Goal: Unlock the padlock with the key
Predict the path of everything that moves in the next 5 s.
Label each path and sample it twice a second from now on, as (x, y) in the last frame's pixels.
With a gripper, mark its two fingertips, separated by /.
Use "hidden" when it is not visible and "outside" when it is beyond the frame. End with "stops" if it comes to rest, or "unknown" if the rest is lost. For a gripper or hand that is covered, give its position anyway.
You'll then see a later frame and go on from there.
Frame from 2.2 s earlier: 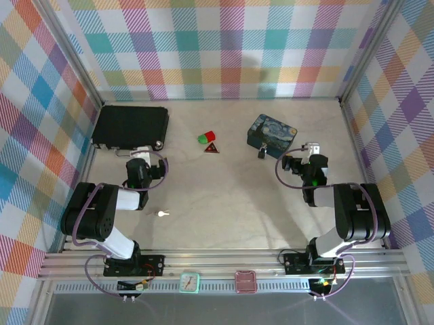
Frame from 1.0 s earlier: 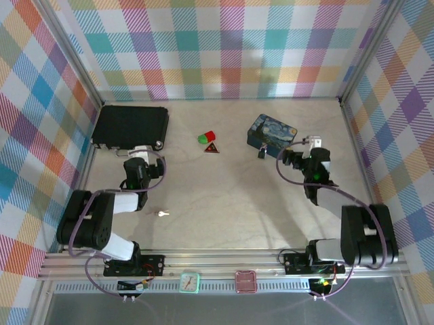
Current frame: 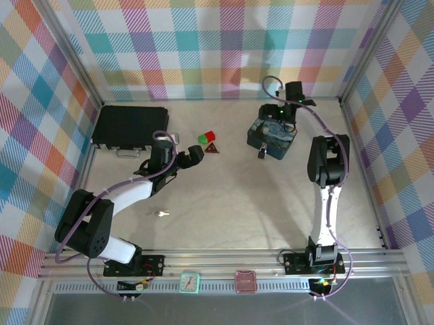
blue painted tin box: (272, 137) (253, 149) (250, 155) stops
small black padlock: (262, 152) (251, 167) (249, 175) (249, 175) (249, 175) (249, 175) hidden hidden hidden (249, 175) (249, 175)
silver keys on a ring: (162, 213) (162, 213) (162, 213) (162, 213) hidden (162, 213) hidden hidden (206, 208) (206, 208) hidden
robot's left gripper: (182, 156)/(200, 150) (177, 149)/(197, 144) (153, 177)/(171, 168) (149, 210)/(158, 204) (173, 208)/(181, 204) (193, 196)/(203, 192) (150, 213)/(159, 208) (168, 213)/(172, 211) (200, 198)/(210, 194) (162, 181)/(172, 172) (157, 185)/(165, 176)
robot's right gripper: (262, 116)/(281, 117) (232, 135)/(246, 130) (229, 133)/(248, 125) (250, 159)/(272, 157) (250, 157)/(272, 156) (242, 175)/(264, 171) (237, 178)/(258, 174) (238, 176)/(260, 171) (241, 184)/(262, 178) (212, 209)/(229, 204) (204, 203)/(214, 201)

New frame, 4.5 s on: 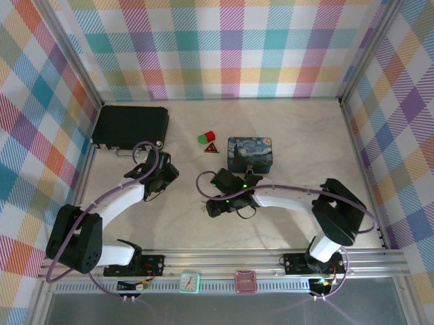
silver keys on a ring: (206, 208) hidden hidden hidden hidden (231, 173) (231, 168) (231, 162) (232, 156) stops
robot's left gripper: (163, 181)/(172, 172) (157, 184)/(165, 176) (156, 183)/(164, 174) (160, 177)/(168, 168) (198, 175)/(206, 168) (227, 169)/(231, 162) (232, 166)/(232, 166) (231, 151)/(231, 151) (233, 147)/(233, 147) stops
robot's right gripper: (212, 210)/(229, 204) (204, 203)/(214, 201) (207, 206)/(213, 204) (211, 206)/(211, 206) (233, 189)/(234, 189) (237, 176)/(238, 176) (237, 173)/(238, 173) (241, 161)/(253, 158) (238, 157)/(242, 154) (236, 155)/(238, 152) (233, 154)/(234, 152)

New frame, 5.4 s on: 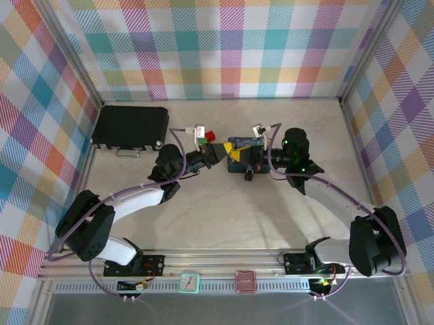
blue painted tin box: (250, 155) (250, 155) (250, 155) (250, 155) (251, 154) (250, 153) (245, 149) (245, 146) (246, 143) stops
small black padlock: (249, 175) (249, 175) (249, 175) (249, 175) (250, 174) (251, 172) (251, 169) (253, 165) (254, 161) stops
silver keys on a ring: (231, 155) (237, 158) (275, 163) (285, 168) (284, 171) (283, 173) (279, 180) (271, 182) (263, 182) (260, 176) (260, 173)
robot's left gripper: (232, 145)/(232, 145) (206, 143)/(218, 140) (229, 175)/(245, 176) (236, 179)/(251, 180) (245, 174)/(254, 174) (250, 171)/(253, 171) (251, 170)/(253, 169) (255, 162)/(256, 161) stops
robot's right gripper: (232, 154)/(232, 154) (241, 157)/(241, 157) (273, 164)/(273, 164) (288, 172)/(289, 173) (285, 172)/(285, 172) (284, 175)/(285, 175) (282, 179)/(282, 179) (270, 191)/(271, 191) (265, 181)/(265, 181) (262, 175)/(262, 175) (262, 174)/(262, 174)

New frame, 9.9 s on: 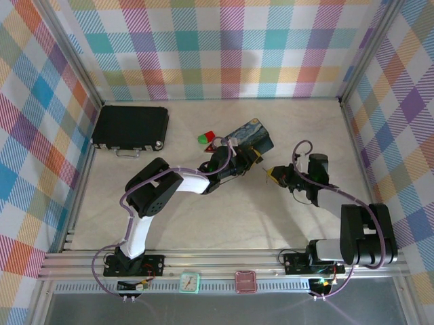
silver keys on a ring: (266, 173) (265, 170) (264, 168) (263, 167) (264, 166) (264, 165) (268, 162) (270, 163) (268, 162) (271, 162) (272, 165)
robot's left gripper: (258, 156)/(259, 155) (260, 157)/(261, 156) (260, 157)/(260, 156) (258, 157)/(259, 155) (260, 155)/(261, 153) (261, 155)/(261, 153) (263, 152)/(264, 151) (265, 154)/(266, 153) (263, 153)/(264, 152) (266, 154)/(267, 153) (267, 158)/(268, 157)
robot's right gripper: (269, 173)/(269, 173) (267, 168)/(267, 168) (265, 168)/(266, 168) (265, 165)/(265, 166) (267, 164)/(267, 164) (267, 163)/(267, 164) (269, 160)/(269, 161) (272, 160)/(272, 161) (270, 160)/(270, 161) (273, 160)/(273, 160) (274, 166)/(274, 166)

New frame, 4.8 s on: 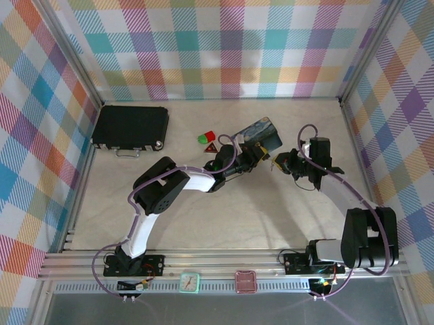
small black padlock: (264, 155) (263, 159) (261, 158) (261, 157) (261, 157) (262, 157) (259, 157) (257, 161) stops
silver keys on a ring: (273, 162) (270, 168) (267, 168) (264, 167) (264, 168) (266, 167) (266, 169) (266, 168) (261, 163) (255, 159) (256, 156)
robot's left gripper: (266, 154)/(267, 153) (268, 161)/(268, 159) (264, 159)/(265, 158) (263, 156)/(264, 155) (262, 160)/(263, 158) (264, 156)/(266, 155) (259, 157)/(260, 156) (252, 164)/(258, 160) (249, 153)/(255, 147) (257, 150)/(260, 148) (258, 148)/(258, 148)
robot's right gripper: (274, 160)/(274, 160) (275, 169)/(275, 169) (269, 167)/(269, 168) (262, 168)/(262, 168) (263, 170)/(263, 171) (267, 170)/(267, 170) (265, 173)/(266, 173) (268, 170)/(268, 170) (262, 164)/(262, 164) (257, 158)/(258, 158) (258, 151)/(262, 155)

